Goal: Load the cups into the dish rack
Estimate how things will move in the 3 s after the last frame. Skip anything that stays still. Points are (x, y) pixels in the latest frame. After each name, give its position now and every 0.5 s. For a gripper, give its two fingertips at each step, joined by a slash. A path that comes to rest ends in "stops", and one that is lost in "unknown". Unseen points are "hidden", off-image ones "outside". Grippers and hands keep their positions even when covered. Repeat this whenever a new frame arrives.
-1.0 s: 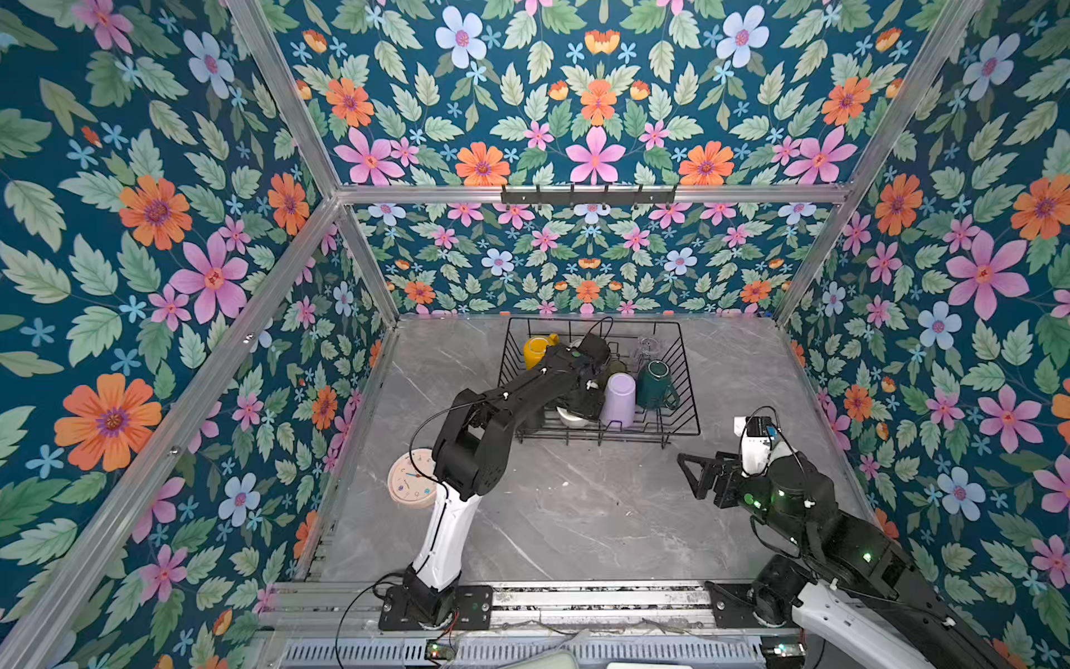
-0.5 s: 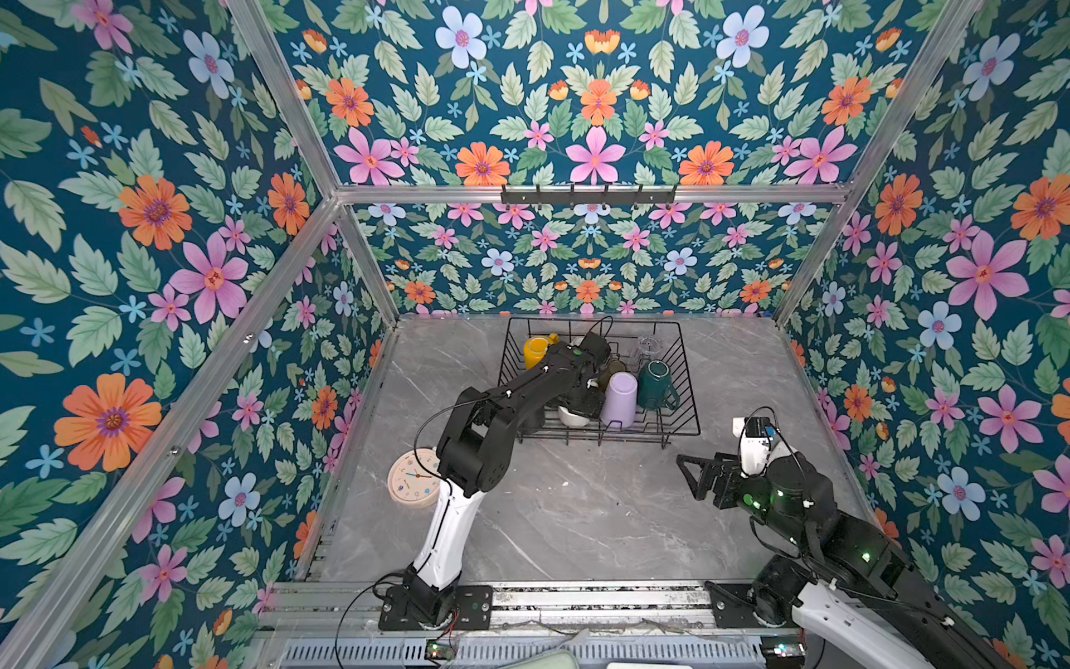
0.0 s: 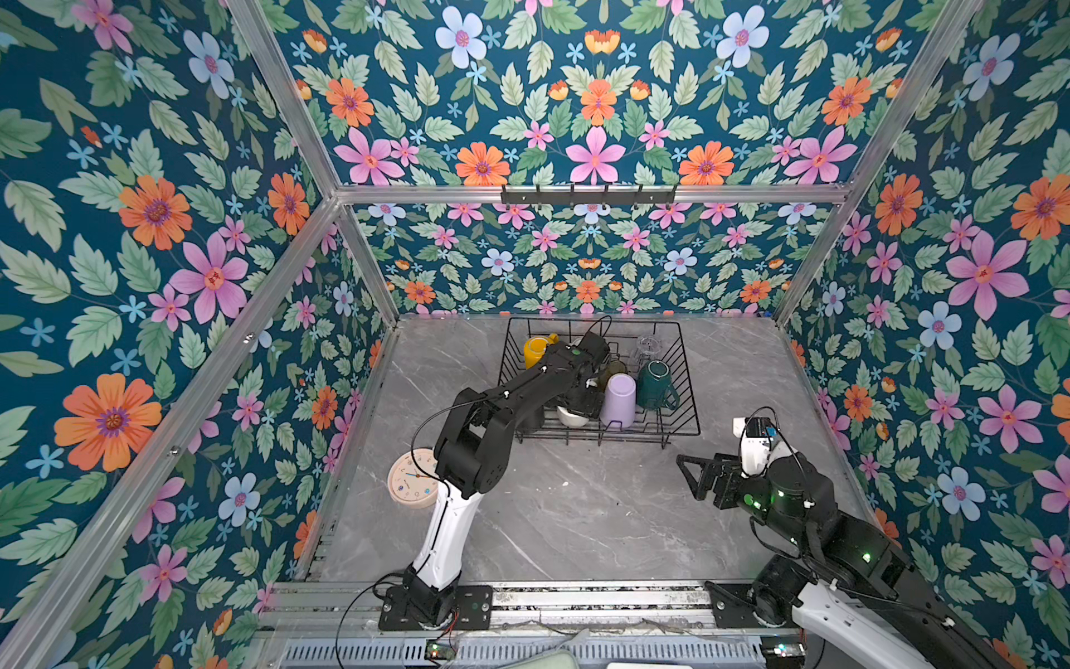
robot's left gripper: (558, 405)/(590, 414) (557, 403)/(593, 412) (558, 389)/(595, 396) (513, 362)/(558, 367) (414, 399)/(460, 388) (412, 424)/(453, 413) (418, 421)/(459, 413)
robot's right gripper: (677, 459)/(712, 458) (677, 459)/(712, 457) (674, 453)/(710, 450) (681, 424)/(717, 425) (710, 406)/(750, 417) (725, 412)/(767, 422) (714, 411)/(755, 416)

